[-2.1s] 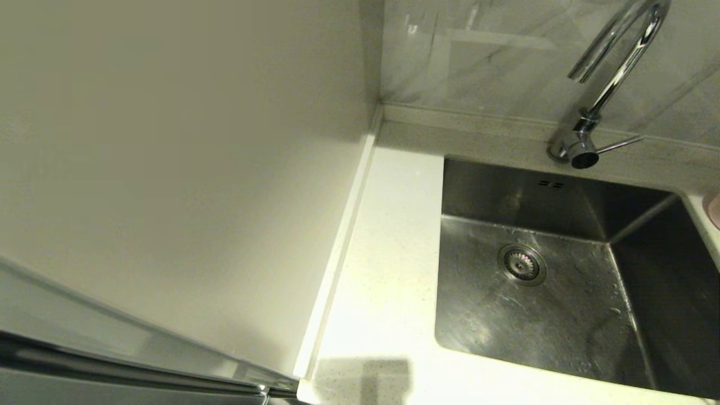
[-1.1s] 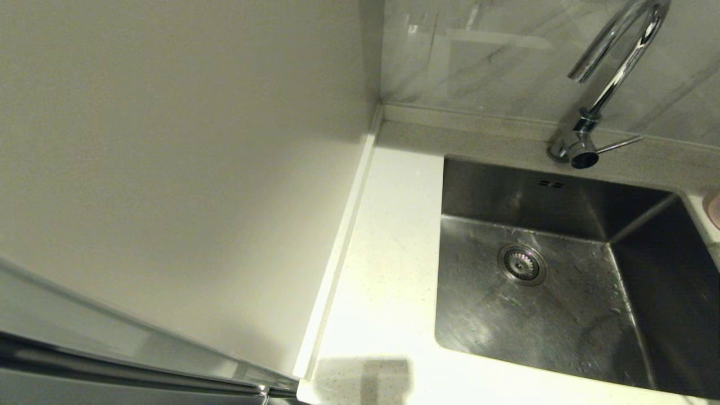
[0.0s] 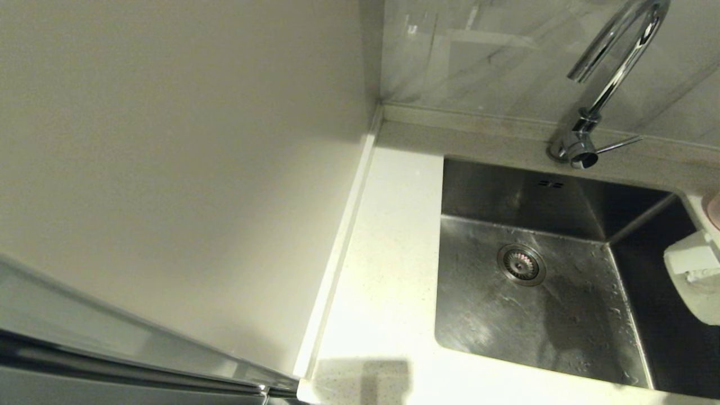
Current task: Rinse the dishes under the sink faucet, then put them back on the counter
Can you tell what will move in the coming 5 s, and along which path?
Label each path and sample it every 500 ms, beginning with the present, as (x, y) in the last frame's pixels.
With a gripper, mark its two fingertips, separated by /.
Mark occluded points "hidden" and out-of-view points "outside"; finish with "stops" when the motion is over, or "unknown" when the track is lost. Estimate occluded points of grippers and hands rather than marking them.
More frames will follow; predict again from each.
white bowl: (704, 278) (662, 273) (626, 268) (608, 263) hidden hidden (589, 258) stops
robot's right gripper: (688, 278)/(689, 278) (608, 295)/(610, 295) (601, 270)/(602, 270) (582, 265)/(583, 265) (561, 262)/(562, 261) (567, 256)/(569, 255) (560, 256)/(587, 248) (628, 220)/(682, 206) outside outside outside

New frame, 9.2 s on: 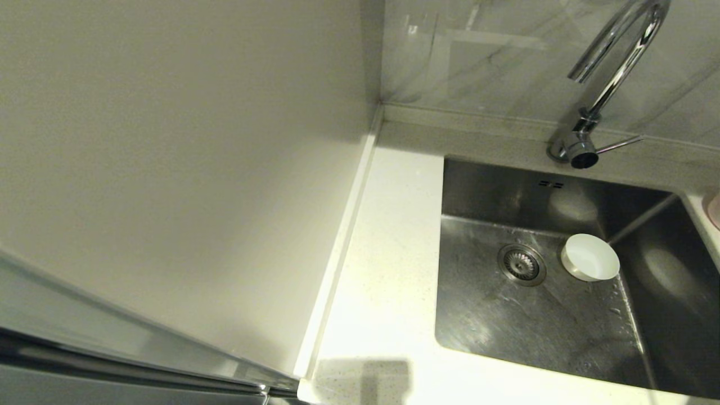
pale blue bowl: hidden hidden hidden (680, 295) (649, 279) (631, 291) (602, 309) (579, 313) stops
robot's right gripper: outside outside outside (663, 310)/(665, 309) (625, 298)/(627, 297) (610, 310)/(611, 309) (599, 324)/(612, 317) (595, 317)/(627, 301) (642, 262)/(688, 245) (674, 210)/outside (684, 175)/outside

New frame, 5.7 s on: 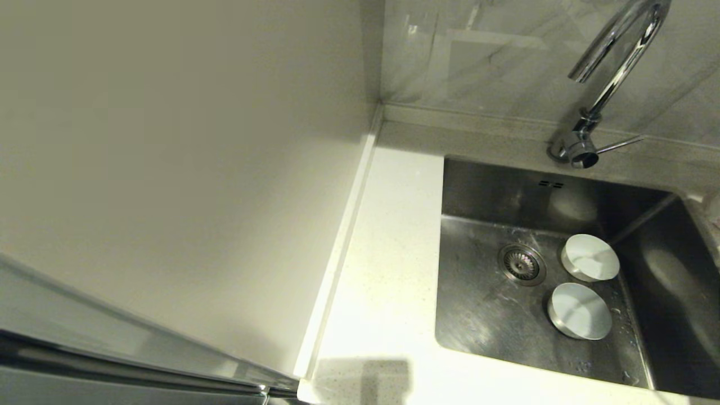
robot's right gripper: (708, 214)/outside (703, 216)/outside outside outside outside outside outside outside outside outside outside

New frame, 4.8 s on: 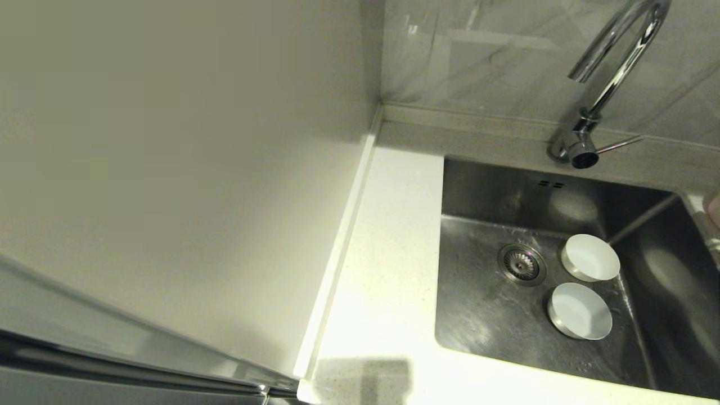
pink bowl: (717, 210) (719, 216) hidden hidden (709, 250) (646, 274) (596, 289) (551, 275) (524, 287) (523, 278) (521, 270)
robot's right gripper: outside outside outside outside (701, 260)/(702, 259) (625, 279)/(625, 279) (565, 287)/(566, 287) (525, 280)/(526, 279) (507, 300)/(507, 299) (492, 267)/(493, 266) (499, 262)/(500, 262)

